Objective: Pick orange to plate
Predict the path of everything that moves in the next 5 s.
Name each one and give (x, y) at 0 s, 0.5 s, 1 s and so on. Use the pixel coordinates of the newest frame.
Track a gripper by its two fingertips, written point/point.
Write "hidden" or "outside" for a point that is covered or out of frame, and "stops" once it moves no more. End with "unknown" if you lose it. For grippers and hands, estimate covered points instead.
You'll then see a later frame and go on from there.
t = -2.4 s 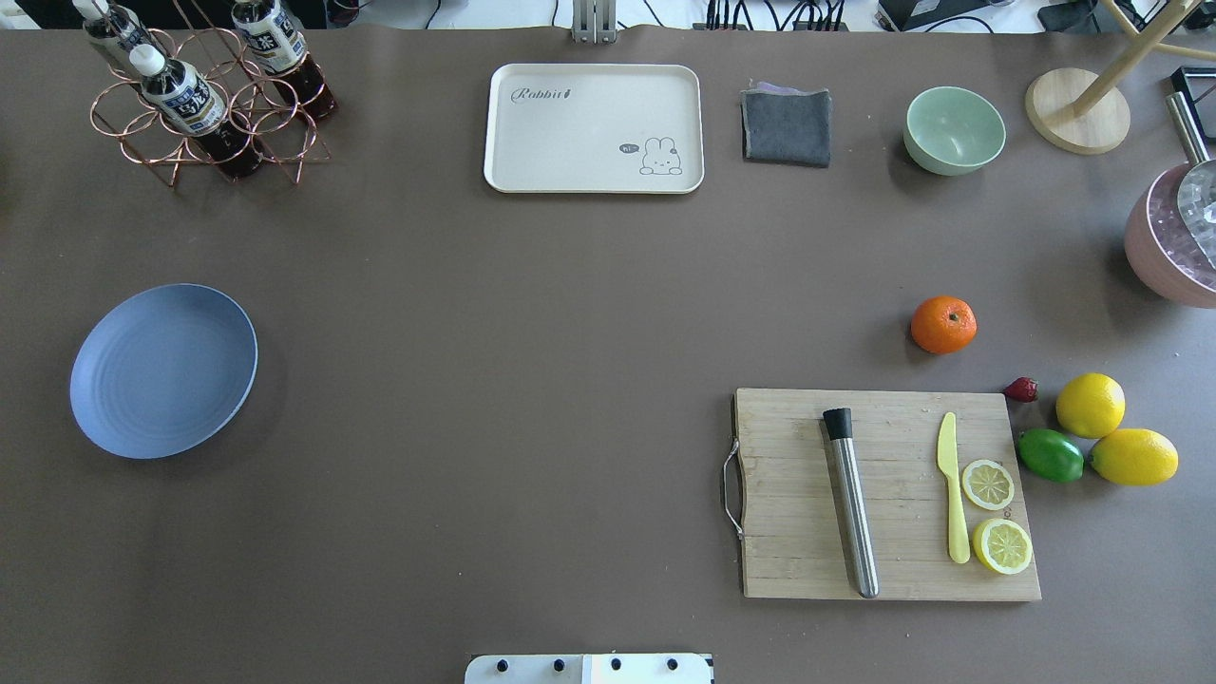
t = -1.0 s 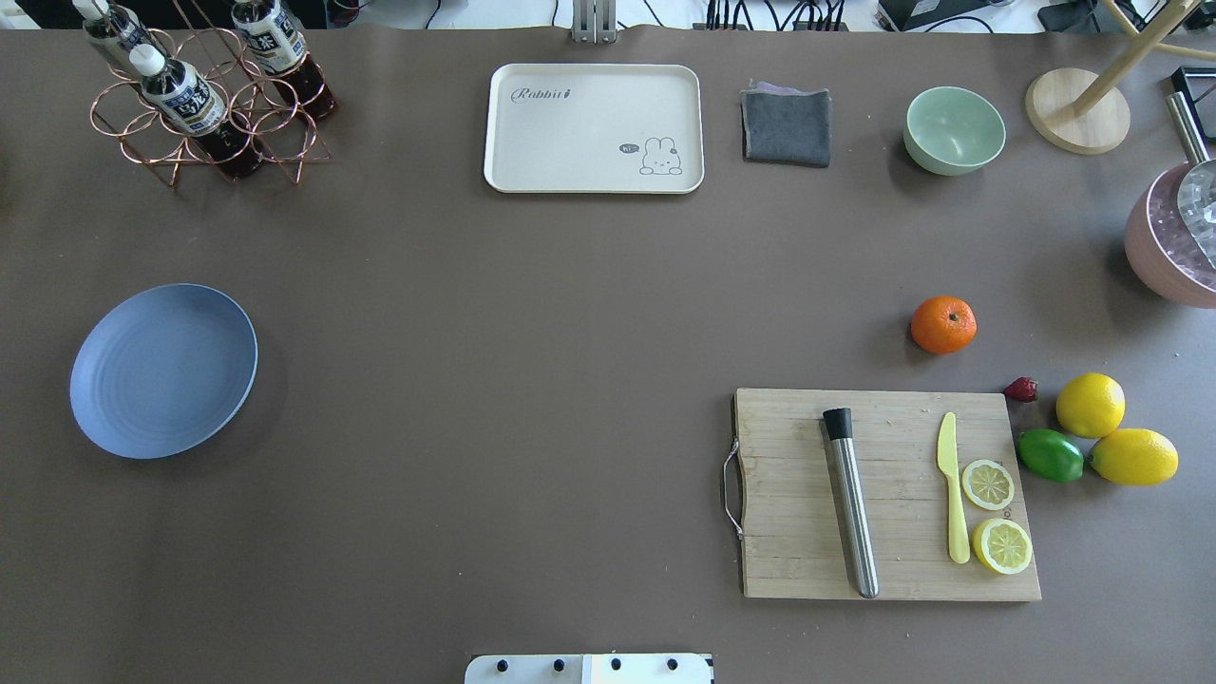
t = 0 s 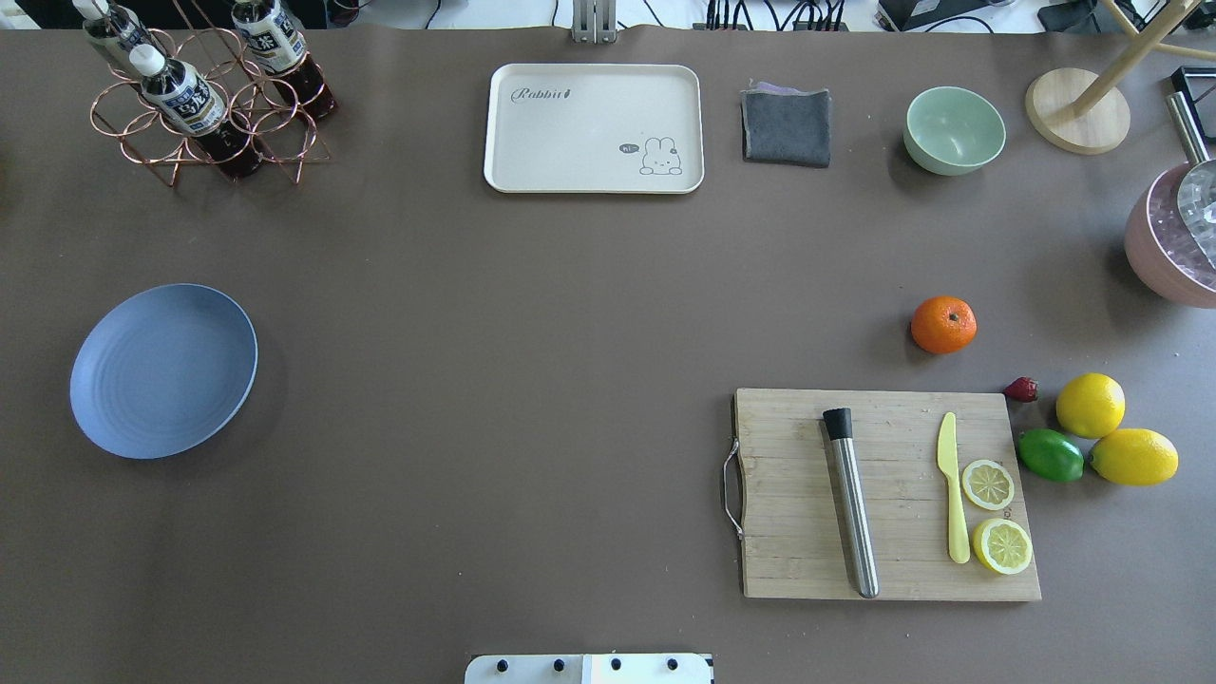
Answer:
blue plate: (163, 371) (163, 371) (163, 371) (163, 371) (163, 371) (163, 371) (163, 371) (170, 372) (193, 367) (265, 323) (427, 331)
robot's left gripper: outside outside outside outside outside outside/(54, 342) (40, 338)/(95, 347) (76, 351)/(122, 359) (116, 358)/(120, 358) (177, 316)/(180, 316) (346, 333)/(349, 332)

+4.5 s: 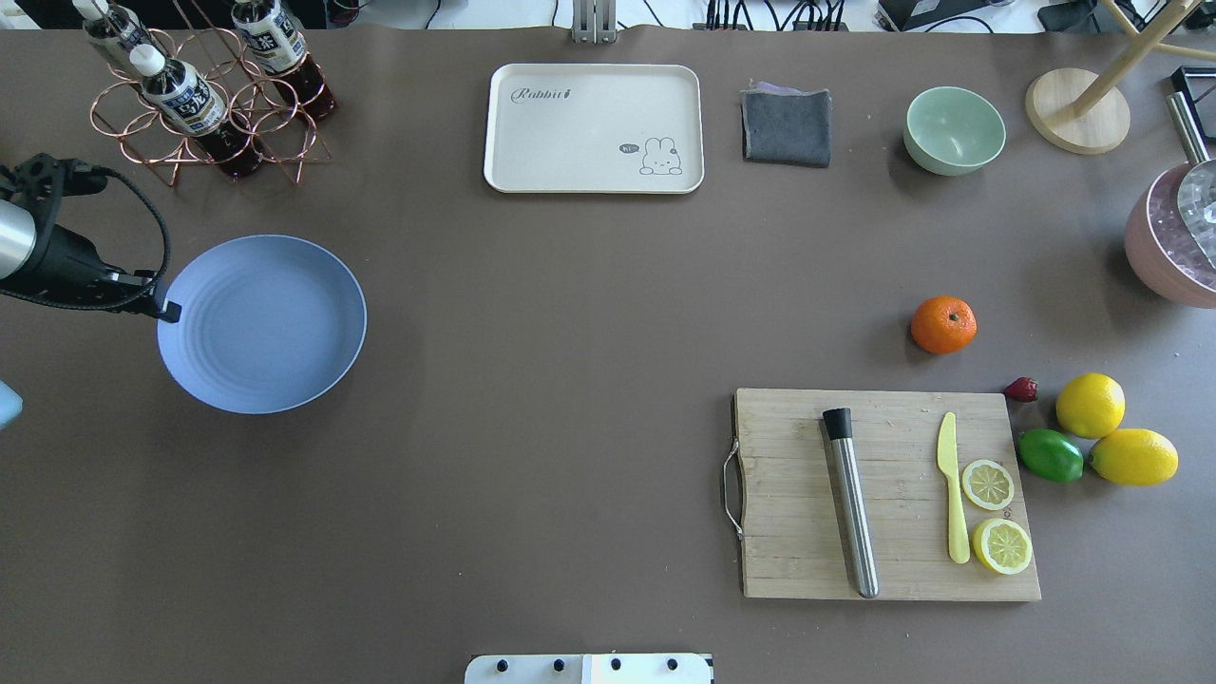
blue plate: (262, 323) (423, 329) (574, 398) (597, 412) stops
robot's left gripper: (175, 316)/(178, 316) (342, 331)/(345, 331) (480, 402)/(483, 401) (508, 413)/(511, 412) (494, 405)/(525, 402) (441, 389)/(508, 380) (419, 384)/(486, 374) (414, 377)/(481, 366) stops
robot's right gripper: outside outside outside outside outside (1162, 329)/outside (1003, 327)/(1065, 317) (930, 334)/(991, 322) (914, 339)/(975, 324) (909, 336)/(970, 321) (912, 329)/(962, 317)

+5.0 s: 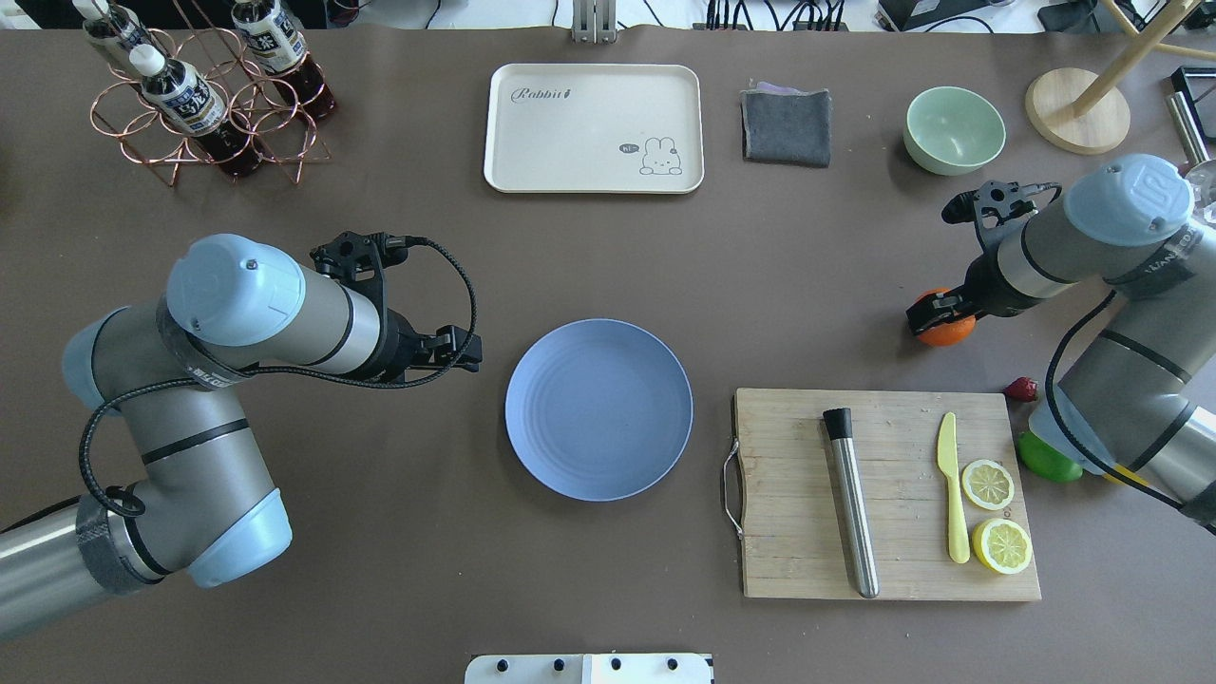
orange: (942, 317) (883, 300) (714, 384) (661, 410) (636, 420) (614, 429) stops
robot's left gripper: (405, 374)/(472, 363) (312, 320)/(380, 312) (171, 276)/(239, 282) (131, 273)/(199, 282) (114, 273)/(182, 282) (112, 273)/(180, 283) (110, 275)/(179, 285) (103, 275)/(172, 283) (7, 232)/(75, 227) outside outside
robot's right gripper: (912, 327)/(961, 315) (857, 304)/(910, 293) (679, 388)/(738, 383) (589, 437)/(650, 433) (575, 435)/(634, 432) (578, 436)/(637, 432) (576, 436)/(640, 432) (571, 421)/(645, 417) (721, 318)/(796, 315) (982, 272)/(1051, 259) outside

